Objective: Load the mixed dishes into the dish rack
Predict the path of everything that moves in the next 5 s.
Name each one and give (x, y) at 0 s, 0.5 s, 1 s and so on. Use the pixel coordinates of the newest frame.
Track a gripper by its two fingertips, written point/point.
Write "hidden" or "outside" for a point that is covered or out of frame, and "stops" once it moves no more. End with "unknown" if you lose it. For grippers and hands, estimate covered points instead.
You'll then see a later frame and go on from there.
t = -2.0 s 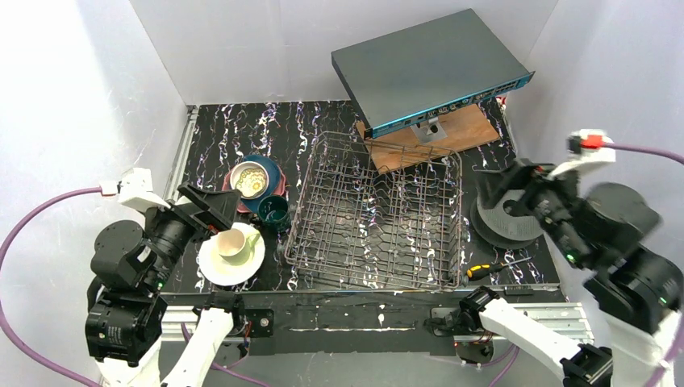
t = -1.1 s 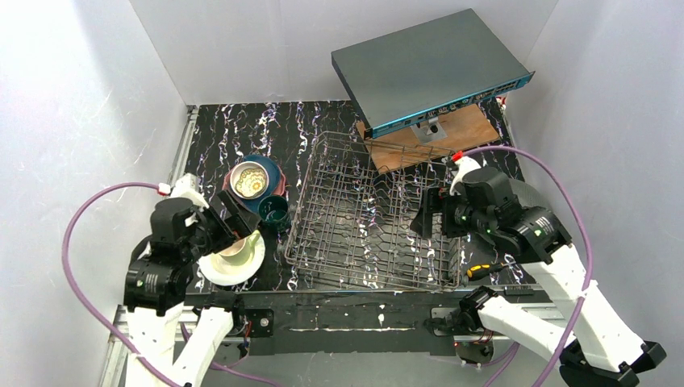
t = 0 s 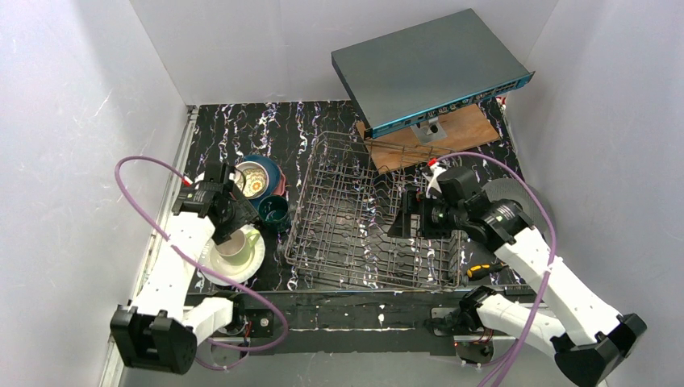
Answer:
light green mug: (233, 245) (233, 245) (230, 240) (225, 233) (242, 214) (275, 200) (277, 203) (276, 206) (275, 206) (312, 206) (376, 190)
robot's left gripper: (231, 234)/(251, 221) (232, 232)/(242, 225) (235, 239)/(242, 234) (231, 234)/(232, 233) (241, 210)/(242, 210) (274, 201)/(274, 201) (277, 212)/(278, 212) (278, 215)/(279, 216) (276, 217)/(277, 218) (254, 219)/(272, 221) (229, 240)/(255, 229)
robot's right gripper: (389, 233)/(417, 233) (386, 232)/(412, 232) (386, 234)/(411, 234) (386, 234)/(412, 234) (375, 240)/(395, 239) (334, 244)/(342, 252) (287, 216)/(296, 230) (278, 230)/(285, 240) (278, 230)/(280, 232) (319, 221)/(321, 224) (415, 207)/(419, 208)

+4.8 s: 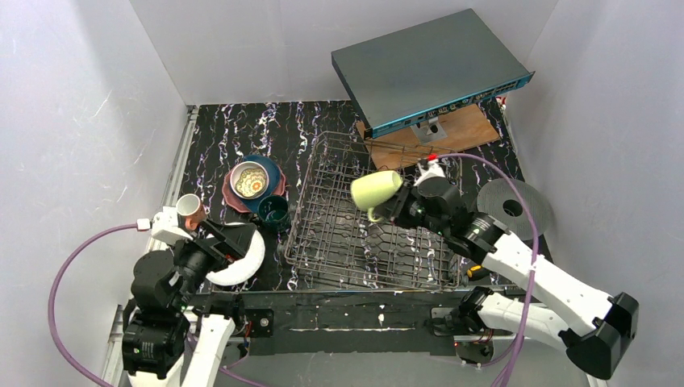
light green mug: (376, 190) hidden hidden hidden hidden hidden (441, 182) stops
dark teal mug: (274, 212) (274, 212) (274, 212) (274, 212) (274, 212) (274, 212) (274, 212) (274, 212) (270, 208) (273, 200) (304, 201)
robot's left gripper: (230, 233)/(254, 225) (232, 244)/(256, 233) (233, 251)/(257, 239) (237, 251)/(261, 239) (238, 254)/(263, 242) (249, 243)/(270, 228) (253, 226)/(266, 211) (263, 219)/(269, 213) (260, 220)/(260, 219) (261, 206)/(261, 206) (308, 213)/(308, 213)
robot's right gripper: (376, 208)/(380, 209) (435, 203)/(440, 204) (435, 194)/(440, 195) (439, 197)/(445, 199) (419, 183)/(447, 190) (362, 230)/(387, 223) (369, 230)/(395, 222) (373, 231)/(400, 225) (374, 232)/(401, 225) (374, 233)/(401, 227) (355, 248)/(369, 231)

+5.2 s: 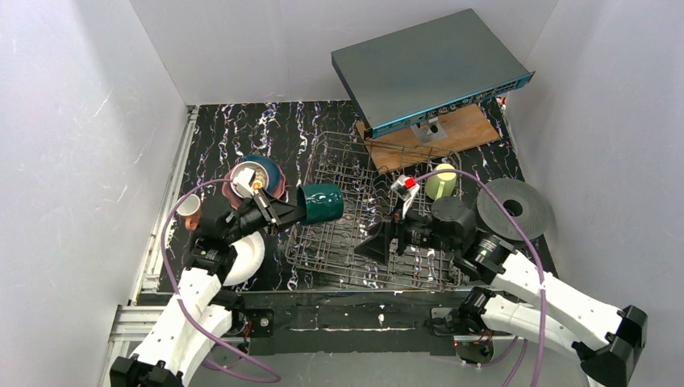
dark teal mug: (320, 203) (314, 198) (310, 198) (303, 198) (312, 196) (363, 193) (402, 186) (409, 178) hidden (407, 175) (407, 175)
robot's left gripper: (309, 213)/(309, 213) (311, 214)/(311, 214) (307, 217)/(307, 217) (303, 217)/(303, 217) (305, 229)/(297, 213) (300, 248)/(302, 223) (300, 246)/(305, 223) (295, 254)/(300, 231) (294, 256)/(299, 233) (293, 259)/(299, 236) (279, 261)/(294, 238)
robot's right gripper: (355, 248)/(369, 231) (359, 238)/(370, 210) (324, 229)/(327, 204) (311, 213)/(312, 200) (313, 207)/(314, 203) (375, 201)/(379, 199) (422, 205)/(427, 205) (417, 193)/(422, 193) (417, 193)/(422, 193) (408, 187)/(427, 186) (383, 230)/(403, 221)

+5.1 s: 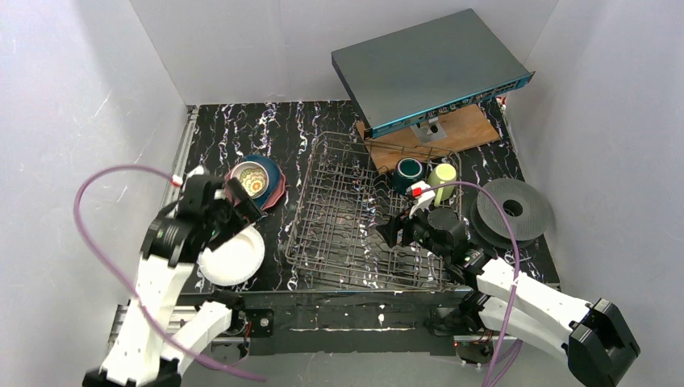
salmon pink mug: hidden (190, 210) (190, 210) (190, 210) (193, 208) hidden (301, 175) (329, 186) (333, 193) (348, 189) (395, 190)
robot's left gripper: (233, 231)/(262, 212) (193, 202)/(223, 194) (195, 199)/(212, 193) (203, 205)/(210, 203) (204, 200)/(206, 199) (229, 172)/(231, 171) (313, 176)/(313, 177) (332, 200)/(331, 202) (332, 205)/(331, 206) (342, 196)/(338, 208) (299, 174)/(320, 187)
robot's right gripper: (377, 225)/(395, 216) (377, 225)/(396, 213) (378, 228)/(396, 216) (384, 219)/(406, 207) (390, 214)/(415, 207) (382, 218)/(408, 212) (337, 228)/(356, 216) (320, 213)/(336, 196) (325, 213)/(330, 203) (340, 203)/(343, 201) (411, 220)/(416, 220)

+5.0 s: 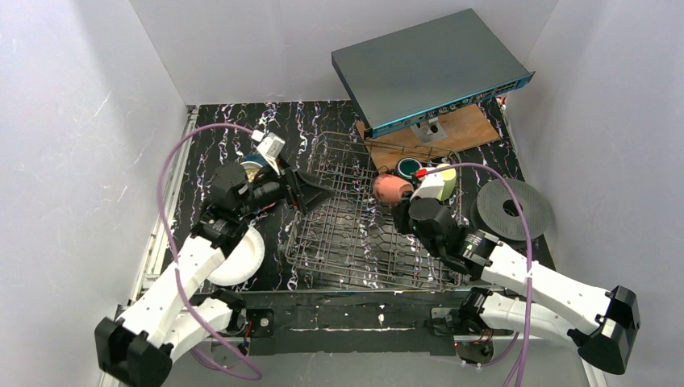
salmon pink mug: (391, 189) (429, 199) hidden hidden hidden hidden hidden hidden hidden hidden hidden
small white cup with shiny interior: (250, 181) hidden hidden hidden hidden hidden hidden hidden hidden hidden (303, 168)
robot's left gripper: (320, 178)/(334, 193) (288, 179)/(313, 190) (288, 180)/(312, 191) (286, 180)/(311, 191) (272, 177)/(300, 185) (241, 187)/(274, 185) (263, 186)/(278, 187) (260, 181)/(267, 183) (269, 186)/(269, 186) (266, 175)/(267, 175) (314, 178)/(314, 178)
robot's right gripper: (393, 209)/(398, 208) (433, 219)/(438, 220) (435, 229)/(440, 230) (430, 229)/(447, 232) (410, 222)/(436, 223) (391, 231)/(414, 225) (389, 231)/(411, 225) (389, 232)/(410, 225) (389, 231)/(411, 224) (385, 229)/(408, 223) (367, 233)/(389, 225)

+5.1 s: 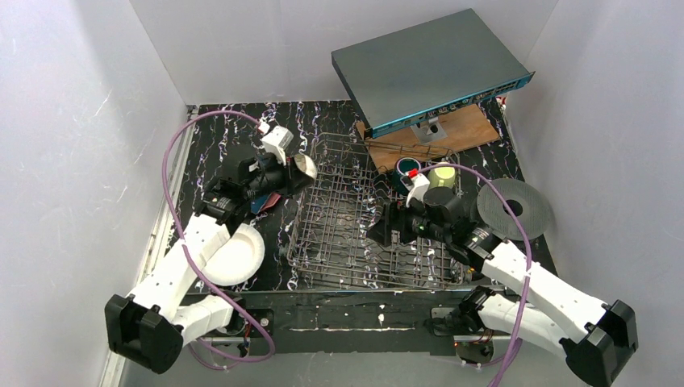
small white cup with shiny interior: (303, 168) (354, 187) (389, 216) (416, 235) (437, 255) (450, 249) (438, 259) stops
robot's left gripper: (313, 178)/(313, 178) (367, 207)/(367, 207) (384, 222)/(384, 222) (434, 245)/(434, 245) (443, 251)/(443, 251) (459, 237)/(459, 237) (454, 245)/(455, 244) (438, 257)/(445, 251) (424, 261)/(449, 257) (412, 262)/(439, 270) (426, 266)/(445, 272)
robot's right gripper: (367, 232)/(390, 225) (374, 221)/(398, 211) (391, 223)/(417, 213) (422, 216)/(452, 210) (432, 217)/(461, 212) (430, 220)/(459, 214) (430, 220)/(459, 215) stops

